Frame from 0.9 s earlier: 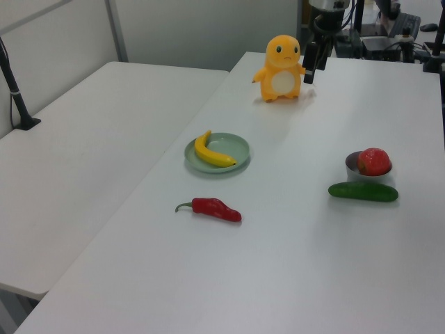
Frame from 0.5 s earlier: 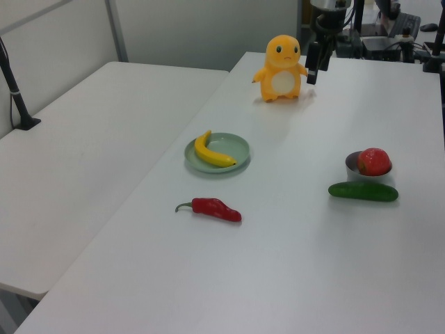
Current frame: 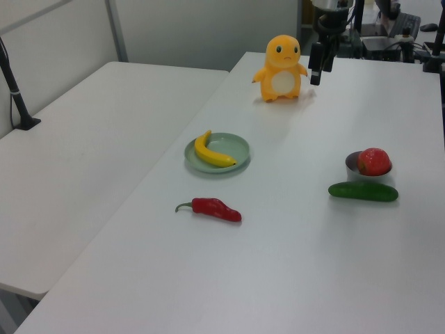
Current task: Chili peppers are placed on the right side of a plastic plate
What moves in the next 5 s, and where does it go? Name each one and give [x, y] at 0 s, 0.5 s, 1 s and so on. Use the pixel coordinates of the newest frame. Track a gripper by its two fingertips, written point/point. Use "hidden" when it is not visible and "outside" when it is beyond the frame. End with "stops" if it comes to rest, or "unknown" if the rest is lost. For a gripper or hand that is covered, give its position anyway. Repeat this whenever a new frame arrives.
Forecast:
red chili pepper: [212, 209] [212, 209] [212, 209] [212, 209] [212, 209] [212, 209] [210, 209] [210, 187] [228, 134] [249, 100] [246, 124]
gripper: [317, 75]/[304, 88] [301, 89]/[287, 102] [280, 106]/[267, 119] [239, 147]/[222, 159] [228, 190]/[209, 204] [221, 198]/[203, 213] [211, 210]/[205, 216] [206, 194]/[200, 200] [228, 136]/[223, 141] [252, 99]/[247, 104] [248, 124]/[245, 130]

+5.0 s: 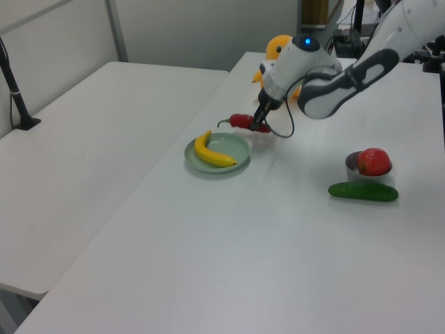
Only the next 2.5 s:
red chili pepper: [247, 123] [240, 130] stops
gripper: [249, 122]/[245, 128] [241, 128]/[237, 136] [241, 120]/[233, 138] [261, 88]/[252, 108] [290, 86]/[280, 100] [302, 77]/[288, 89]

